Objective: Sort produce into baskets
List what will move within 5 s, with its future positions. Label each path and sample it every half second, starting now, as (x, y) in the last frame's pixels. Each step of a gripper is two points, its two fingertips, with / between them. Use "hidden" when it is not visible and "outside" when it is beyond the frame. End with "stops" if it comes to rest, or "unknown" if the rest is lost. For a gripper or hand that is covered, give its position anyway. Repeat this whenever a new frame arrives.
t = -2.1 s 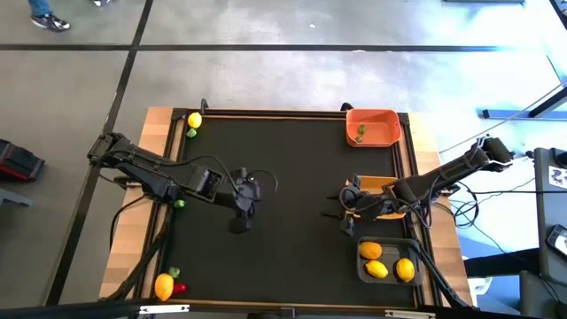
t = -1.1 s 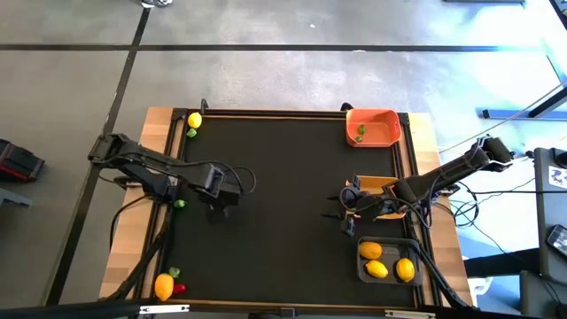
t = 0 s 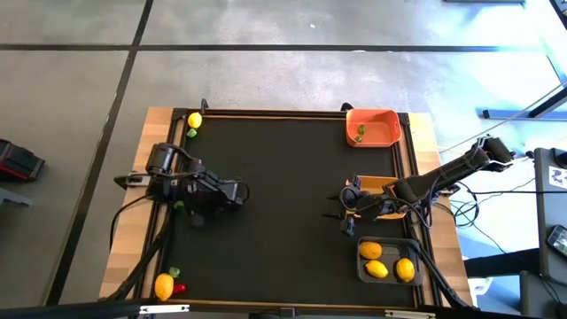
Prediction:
small green pepper: (179, 204) (179, 204) hidden hidden (284, 195) (300, 197) (308, 198) (310, 198) (309, 197) (313, 193) (330, 167)
left gripper: (183, 197)/(180, 212) (181, 200)/(179, 208) (199, 192)/(197, 200) (244, 189)/(242, 197) (286, 193)/(284, 200) (301, 194)/(299, 201) (309, 195)/(307, 202) (311, 195)/(309, 202) (310, 194)/(308, 202) (305, 190)/(302, 204) (298, 189)/(298, 201)
right gripper: (326, 198)/(321, 214) (326, 198)/(321, 214) (326, 198)/(321, 214) (327, 201)/(323, 218) (325, 199)/(320, 217) (321, 198)/(316, 219) (317, 198)/(313, 216) (314, 194)/(310, 207) (309, 196)/(307, 203) (313, 193)/(310, 200) (329, 165)/(326, 172)

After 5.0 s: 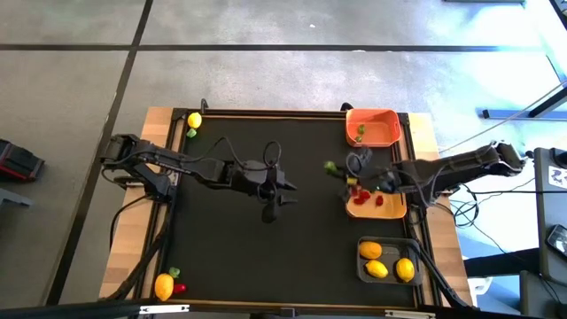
small green pepper: (330, 167) hidden hidden hidden hidden hidden (365, 141) stops
left gripper: (298, 189)/(298, 201) (298, 189)/(298, 201) (298, 189)/(298, 201) (297, 189)/(297, 201) (297, 189)/(297, 201) (297, 189)/(297, 201) (297, 189)/(297, 201) (283, 198)/(281, 210) (261, 213)/(255, 225) (236, 230)/(228, 241) (205, 252)/(194, 261)
right gripper: (329, 165)/(326, 172) (343, 149)/(341, 156) (358, 133)/(355, 140) (357, 132)/(354, 142) (357, 131)/(352, 144) (356, 129)/(351, 145) (340, 165)/(336, 181) (332, 186)/(328, 202) (328, 197)/(325, 214) (324, 206)/(322, 223) (323, 206)/(322, 223)

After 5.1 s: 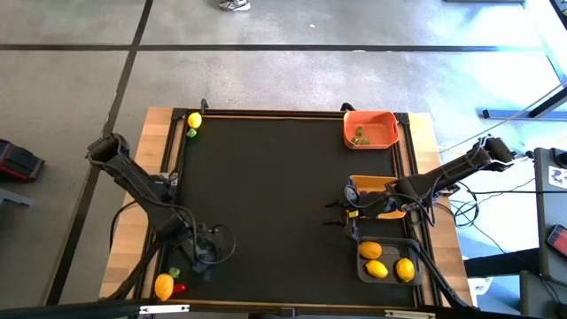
left gripper: (198, 257)/(187, 265) (191, 263)/(180, 270) (184, 268)/(172, 276) (179, 271)/(170, 278) (181, 266)/(174, 272) (204, 245)/(198, 251) (244, 227)/(241, 233) (281, 216)/(280, 221) (300, 209)/(299, 213) (303, 207)/(302, 214) (297, 202)/(296, 214)
right gripper: (323, 206)/(322, 223) (323, 206)/(322, 223) (323, 206)/(322, 223) (323, 206)/(322, 223) (323, 206)/(322, 223) (323, 206)/(322, 224) (322, 204)/(321, 225) (316, 203)/(313, 226) (304, 203)/(301, 222) (300, 202)/(298, 215) (303, 200)/(300, 209)

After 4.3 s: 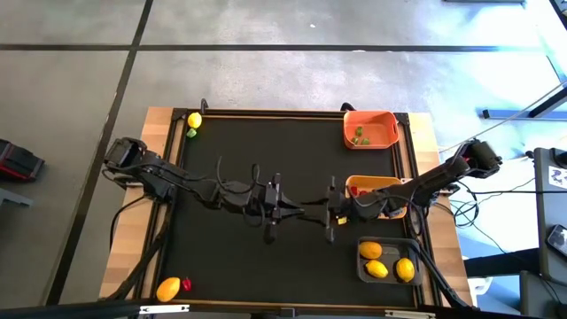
small green pepper: hidden hidden (307, 202) (328, 166) hidden (358, 133) (358, 132) hidden hidden hidden hidden
left gripper: (305, 209)/(304, 214) (299, 204)/(299, 214) (294, 198)/(293, 214) (291, 197)/(291, 211) (291, 197)/(291, 210) (291, 197)/(292, 210) (291, 197)/(292, 210) (291, 197)/(292, 210) (291, 197)/(292, 210) (292, 197)/(293, 210) (269, 181)/(271, 194)
right gripper: (299, 203)/(297, 217) (302, 201)/(299, 211) (304, 199)/(302, 206) (327, 164)/(324, 170) (347, 143)/(345, 150) (358, 131)/(354, 138) (359, 130)/(356, 138) (360, 134)/(357, 141) (361, 133)/(356, 144) (363, 128)/(357, 142) (350, 141)/(344, 158)

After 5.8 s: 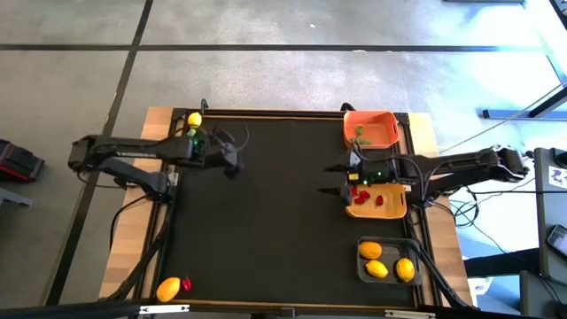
small green pepper: (191, 133) hidden (191, 133) (191, 133) (191, 133) (191, 133) hidden hidden hidden hidden (306, 192)
left gripper: (221, 149)/(225, 163) (201, 130)/(207, 144) (190, 126)/(197, 139) (188, 126)/(195, 138) (189, 127)/(195, 137) (194, 130)/(198, 138) (205, 133)/(209, 141) (216, 136)/(220, 144) (238, 152)/(239, 159) (276, 171)/(276, 179) (307, 188)/(305, 196)
right gripper: (323, 169)/(317, 190) (322, 175)/(316, 196) (322, 175)/(316, 197) (322, 181)/(317, 202) (322, 182)/(317, 203) (322, 182)/(317, 203) (322, 183)/(317, 204) stops

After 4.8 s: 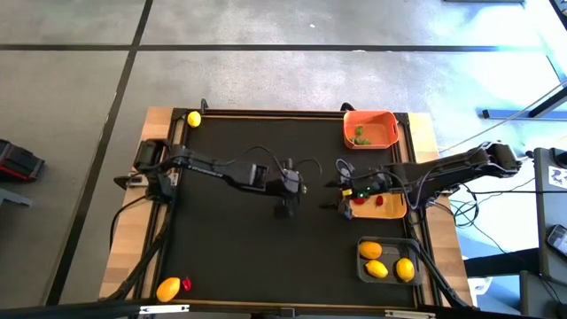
small green pepper: (302, 189) (311, 196) (316, 201) (322, 192) (331, 178) hidden hidden hidden hidden (356, 138) (356, 138)
left gripper: (304, 185)/(302, 193) (312, 192)/(310, 200) (317, 196)/(315, 205) (309, 194)/(307, 206) (298, 192)/(296, 206) (299, 194)/(299, 207) (299, 196)/(299, 210) (292, 200)/(290, 214) (265, 216)/(261, 229) (228, 249)/(219, 260) (204, 272)/(192, 281)
right gripper: (323, 185)/(319, 206) (318, 190)/(315, 209) (315, 195)/(312, 208) (319, 189)/(317, 196) (335, 164)/(333, 170) (354, 134)/(352, 141) (357, 135)/(353, 142) (357, 132)/(352, 144) (349, 139)/(344, 154) (335, 164)/(330, 180) (330, 176)/(326, 193)

